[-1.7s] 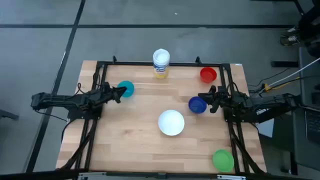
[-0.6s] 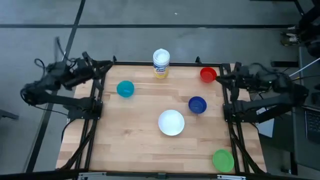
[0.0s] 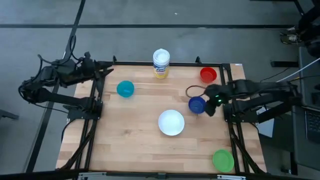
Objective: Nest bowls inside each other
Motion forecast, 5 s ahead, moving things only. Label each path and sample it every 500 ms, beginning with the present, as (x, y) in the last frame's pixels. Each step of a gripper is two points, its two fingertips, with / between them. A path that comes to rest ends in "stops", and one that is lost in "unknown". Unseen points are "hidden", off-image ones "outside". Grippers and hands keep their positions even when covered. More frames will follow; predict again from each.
dark blue bowl: (198, 105) (198, 105) (198, 105) (196, 106) (187, 113) (174, 121) (171, 121) stops
robot's left gripper: (112, 66)/(113, 70) (114, 70)/(114, 74) (114, 72)/(114, 76) (114, 73)/(114, 77) (114, 72)/(114, 76) (114, 75)/(114, 79) (111, 77)/(111, 81) (105, 76)/(105, 80) (105, 76)/(105, 80) (106, 76)/(105, 80) (103, 75)/(103, 79)
robot's right gripper: (203, 108)/(205, 106) (202, 105)/(205, 104) (204, 103)/(208, 102) (202, 106)/(206, 104) (189, 106)/(189, 106) (177, 116)/(177, 116) (175, 116)/(177, 114) (188, 133)/(191, 131) (215, 168)/(219, 165) (212, 169)/(218, 165) (216, 164)/(219, 162)

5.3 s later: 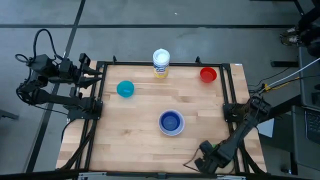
green bowl: (218, 154) (196, 135) (179, 123) (172, 119) (171, 120) (170, 121) (171, 121) (171, 121) (172, 121) (172, 121) (170, 123)
robot's left gripper: (103, 74)/(102, 79) (103, 74)/(103, 78) (104, 74)/(103, 78) (104, 75)/(104, 80) (100, 76)/(99, 80) (96, 75)/(96, 79) (96, 75)/(96, 79) (97, 76)/(96, 80) stops
robot's right gripper: (207, 159)/(207, 159) (172, 121)/(172, 121) (167, 125)/(167, 125) (165, 127)/(167, 126) (166, 126)/(170, 124) (163, 127)/(166, 125) (166, 126)/(167, 125) (167, 128)/(168, 127) (163, 130)/(165, 128) (164, 129)/(165, 128) (158, 128)/(165, 124)

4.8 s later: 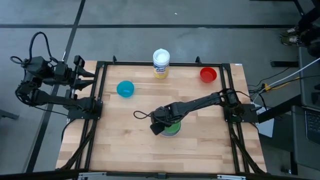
red bowl: (208, 75) (208, 75) (208, 75) (208, 75) (208, 75) (208, 77) (205, 84) (190, 102) (175, 120) (171, 122) (170, 123)
robot's left gripper: (98, 77)/(97, 81) (100, 77)/(99, 81) (108, 76)/(108, 80) (109, 70)/(110, 74) (119, 68)/(120, 72) (124, 67)/(125, 71) (124, 69)/(125, 73) (120, 71)/(121, 75) (115, 72)/(115, 76) (107, 73)/(106, 77) (107, 76)/(107, 80)
robot's right gripper: (160, 129)/(165, 126) (166, 105)/(173, 102) (195, 81)/(198, 78) (205, 82)/(210, 79) (202, 79)/(206, 76) (203, 81)/(206, 79) (199, 89)/(199, 89) (179, 110)/(179, 110) (166, 131)/(166, 131) (166, 128)/(166, 128) (164, 130)/(166, 126)

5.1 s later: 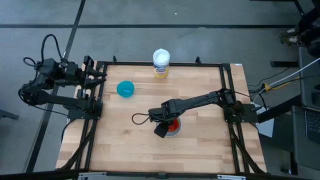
red bowl: (170, 123) (166, 123) (162, 125) stops
teal bowl: (126, 89) (126, 89) (126, 89) (126, 89) (126, 89) (126, 89) (126, 89) hidden (124, 85) (131, 84) (147, 95)
robot's left gripper: (107, 76)/(107, 80) (108, 75)/(108, 79) (109, 75)/(108, 80) (109, 74)/(110, 78) (113, 79)/(113, 82) (121, 86)/(122, 89) (128, 93)/(129, 95) (132, 96)/(133, 98) (129, 87)/(130, 90) (129, 88)/(130, 90) (151, 98)/(151, 98)
robot's right gripper: (163, 129)/(166, 124) (160, 131)/(161, 131) (159, 129)/(163, 123) (163, 90)/(166, 87) (188, 99)/(187, 97) (200, 107)/(199, 104) (204, 107)/(203, 104) stops

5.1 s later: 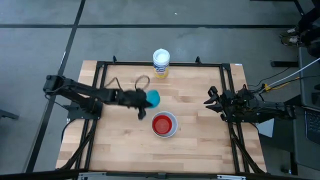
teal bowl: (151, 99) (159, 123) stops
robot's left gripper: (153, 105)/(153, 105) (160, 131)/(160, 131) (161, 129)/(161, 129) (164, 131)/(164, 132) (160, 129)/(160, 132) (155, 113)/(156, 116) (136, 97)/(135, 98) (132, 95)/(132, 96) (129, 94)/(129, 95) (128, 91)/(128, 92) (128, 91)/(128, 91)
robot's right gripper: (206, 107)/(204, 103) (206, 104)/(204, 100) (206, 103)/(204, 100) (206, 104)/(204, 101) (206, 105)/(204, 102) (207, 108)/(205, 104) (204, 106)/(203, 103) (203, 101)/(203, 97) (202, 100)/(201, 97) (201, 96)/(201, 93) (201, 95)/(201, 92)

